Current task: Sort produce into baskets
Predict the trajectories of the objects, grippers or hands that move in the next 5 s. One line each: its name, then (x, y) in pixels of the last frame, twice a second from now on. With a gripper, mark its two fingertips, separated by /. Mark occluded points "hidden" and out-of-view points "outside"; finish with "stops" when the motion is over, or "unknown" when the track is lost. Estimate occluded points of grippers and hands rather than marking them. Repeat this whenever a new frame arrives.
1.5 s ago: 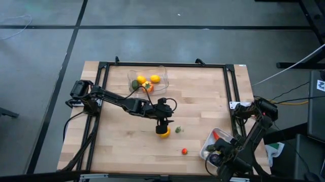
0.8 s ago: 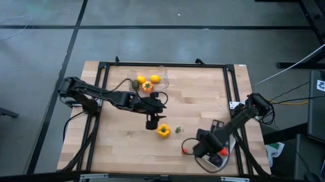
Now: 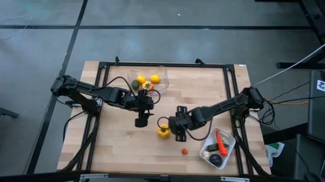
yellow bell pepper: (164, 131) (164, 131) (164, 131) (164, 131) (164, 131) (164, 131) (164, 131) (164, 130) (166, 133) (171, 137) hidden
robot's left gripper: (153, 106)/(153, 114) (154, 106)/(153, 114) (153, 106)/(153, 114) (153, 106)/(154, 114) (150, 106)/(150, 113) (132, 106)/(132, 112) (129, 107)/(129, 112) (131, 107)/(130, 113) (126, 101)/(126, 106) (125, 99)/(125, 104) (127, 101)/(127, 106)
robot's right gripper: (174, 129)/(175, 120) (171, 127)/(172, 118) (171, 129)/(172, 116) (162, 132)/(165, 118) (161, 136)/(163, 123) (163, 135)/(164, 122) (163, 136)/(164, 123) (164, 136)/(164, 125) (166, 137)/(167, 126) (175, 146)/(175, 134) (197, 157)/(199, 144)

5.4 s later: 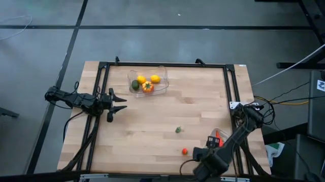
robot's right gripper: (207, 161)/(209, 148) (208, 161)/(211, 148) (208, 163)/(210, 148) (207, 157)/(210, 143) (191, 156)/(193, 142) (183, 155)/(184, 142) (183, 155)/(185, 142) (185, 156)/(186, 143) (183, 154)/(184, 147) (170, 146)/(170, 140) (146, 102)/(147, 97)

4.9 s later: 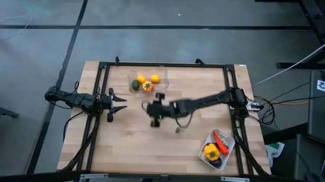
robot's right gripper: (148, 111)/(149, 106) (148, 79)/(150, 75) (152, 69)/(155, 65) (151, 72)/(155, 66) (149, 74)/(153, 66) (165, 106)/(166, 96) (174, 131)/(173, 121) (179, 134)/(178, 125) (180, 133)/(179, 126) (178, 131)/(178, 128) (182, 131)/(182, 128)

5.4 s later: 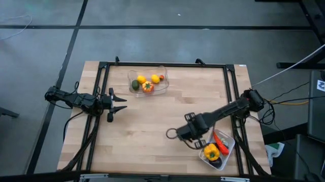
robot's right gripper: (193, 134)/(192, 131) (213, 134)/(213, 130) (221, 141)/(221, 137) (221, 141)/(221, 137) (221, 142)/(221, 137) (219, 143)/(219, 135) (194, 133)/(194, 125) (181, 105)/(180, 99) (190, 104)/(189, 103) (191, 106)/(191, 106) (196, 106)/(196, 105)

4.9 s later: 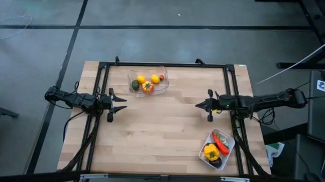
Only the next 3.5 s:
robot's right gripper: (195, 106)/(195, 105) (199, 106)/(199, 106) (202, 104)/(202, 103) (204, 101)/(204, 100) stops

